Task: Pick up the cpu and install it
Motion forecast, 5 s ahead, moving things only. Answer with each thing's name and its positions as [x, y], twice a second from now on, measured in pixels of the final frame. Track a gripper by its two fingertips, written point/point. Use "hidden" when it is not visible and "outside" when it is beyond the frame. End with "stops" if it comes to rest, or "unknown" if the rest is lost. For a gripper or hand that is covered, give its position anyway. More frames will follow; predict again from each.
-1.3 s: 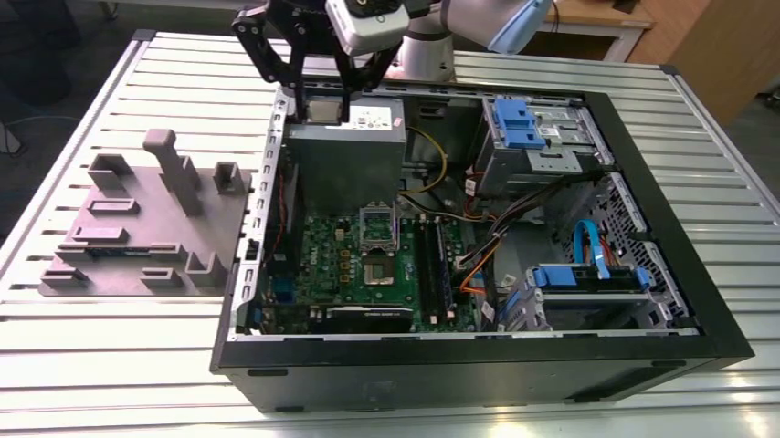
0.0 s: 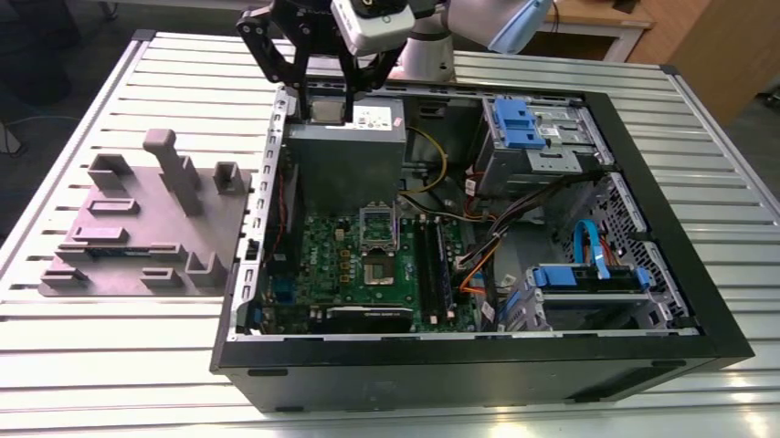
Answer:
silver square CPU: [328, 111] [332, 112] [337, 112] [341, 113] [345, 114] [348, 119] [351, 125] [360, 127] [371, 129] [383, 130] [394, 131]
gripper: [348, 121]/[310, 119] [348, 121]/[310, 119] [351, 121]/[314, 119] [362, 121]/[325, 120] [366, 122]/[329, 120] [367, 131]/[329, 129] [370, 137]/[332, 135] [385, 137]/[348, 136] [401, 138]/[364, 136] [412, 139]/[375, 137] [416, 139]/[378, 137]

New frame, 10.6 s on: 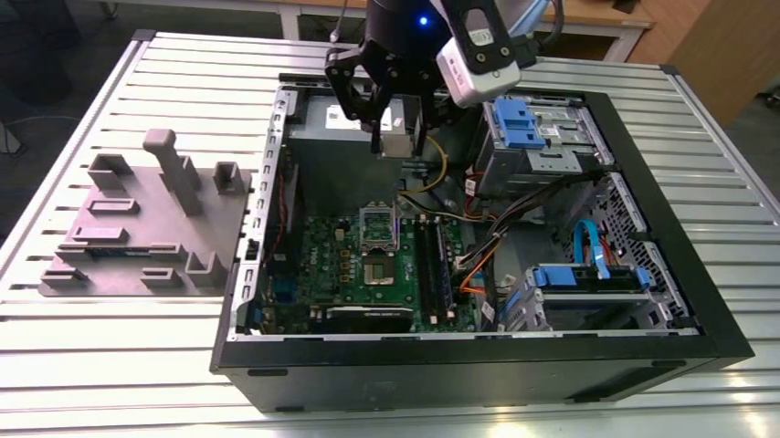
silver square CPU: [396, 145] [396, 146] [396, 146] [396, 147] [396, 150] [396, 152] [396, 155] [396, 156] [395, 158] [395, 160] [395, 165]
gripper: [416, 153]/[379, 152] [416, 154]/[379, 152] [416, 154]/[379, 153] [416, 155]/[379, 153] [416, 156]/[379, 154] [416, 158]/[379, 156] [415, 162]/[379, 160] [415, 164]/[379, 162] [415, 165]/[379, 163] [415, 168]/[379, 167] [415, 173]/[379, 172]

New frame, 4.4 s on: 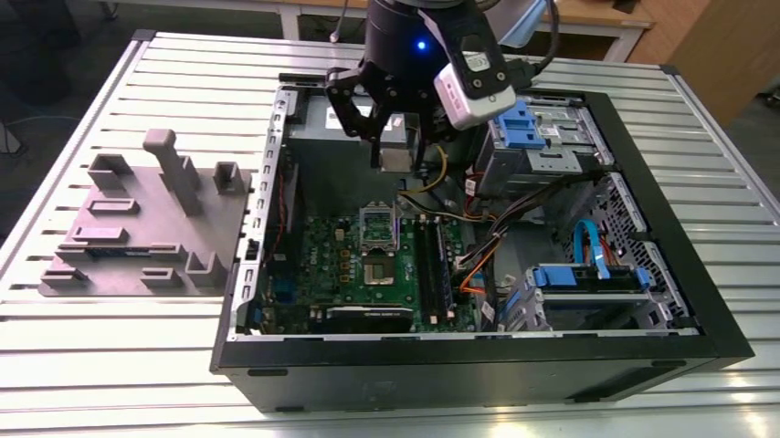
silver square CPU: [395, 159] [395, 164] [395, 168] [395, 172] [395, 174] [395, 174] [395, 174] [395, 174] [395, 176] [395, 181] [395, 189]
gripper: [415, 167]/[379, 166] [415, 172]/[379, 171] [415, 176]/[379, 175] [415, 179]/[379, 178] [415, 181]/[379, 180] [414, 181]/[379, 180] [414, 181]/[379, 180] [414, 181]/[379, 180] [414, 182]/[379, 181] [414, 188]/[379, 187] [414, 195]/[379, 195]

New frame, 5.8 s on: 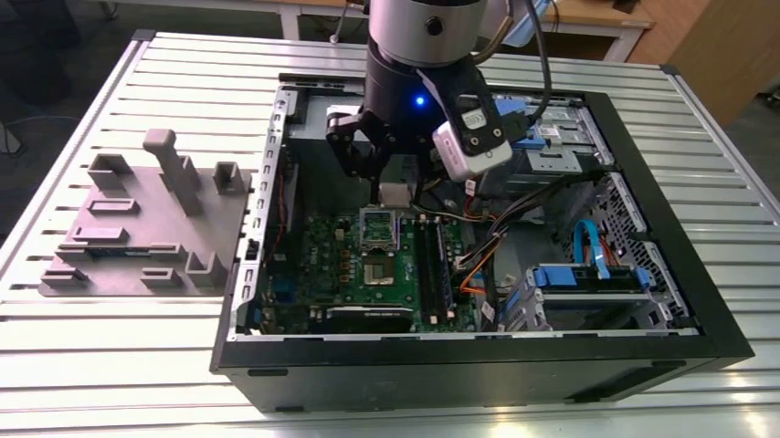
silver square CPU: [394, 195] [394, 195] [394, 195] [394, 196] [394, 198] [394, 200] [394, 202] [393, 205] [393, 208] [392, 212] [391, 216]
gripper: [414, 202]/[379, 201] [414, 202]/[379, 201] [414, 202]/[379, 202] [414, 202]/[379, 202] [413, 206]/[378, 205] [413, 208]/[378, 208] [413, 208]/[378, 208] [412, 209]/[378, 209] [412, 214]/[378, 214] [411, 219]/[378, 218] [410, 221]/[377, 221]

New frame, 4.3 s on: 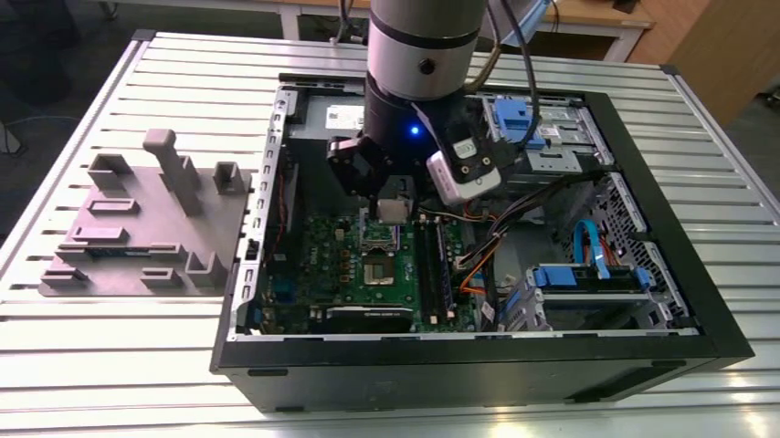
silver square CPU: [392, 211] [392, 214] [391, 218] [390, 221] [390, 225] [389, 228] [389, 229] [389, 230] [389, 230] [388, 233] [388, 236]
gripper: [411, 217]/[378, 217] [410, 221]/[377, 220] [410, 223]/[377, 223] [409, 227]/[377, 226] [408, 230]/[377, 230] [408, 234]/[376, 234] [408, 235]/[376, 234] [408, 235]/[376, 235] [408, 235]/[376, 235] [407, 237]/[376, 237] [406, 242]/[375, 241]

